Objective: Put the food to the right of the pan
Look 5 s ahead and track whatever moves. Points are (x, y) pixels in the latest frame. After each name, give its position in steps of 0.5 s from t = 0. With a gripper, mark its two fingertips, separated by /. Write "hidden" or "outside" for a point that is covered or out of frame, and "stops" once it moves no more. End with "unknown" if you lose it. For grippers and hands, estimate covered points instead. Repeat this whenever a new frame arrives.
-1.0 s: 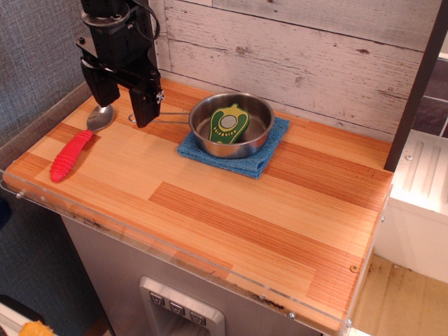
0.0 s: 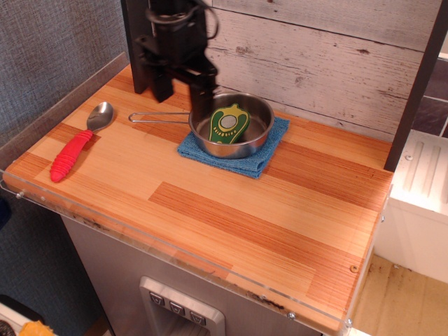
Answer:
green toy pepper half: (229, 126) (229, 126) (229, 126) (228, 120) (232, 89) (265, 120) (298, 151) (303, 178) (304, 181) (293, 170) (299, 172)
black robot gripper: (161, 102)/(201, 121) (179, 116)/(218, 133) (196, 130)/(235, 144) (209, 131)/(239, 143) (214, 97)/(246, 111) (244, 128)/(278, 143) (275, 158)/(309, 175) (280, 183)/(313, 203) (274, 186)/(316, 213) (232, 133)/(280, 157) (164, 118)/(211, 139)

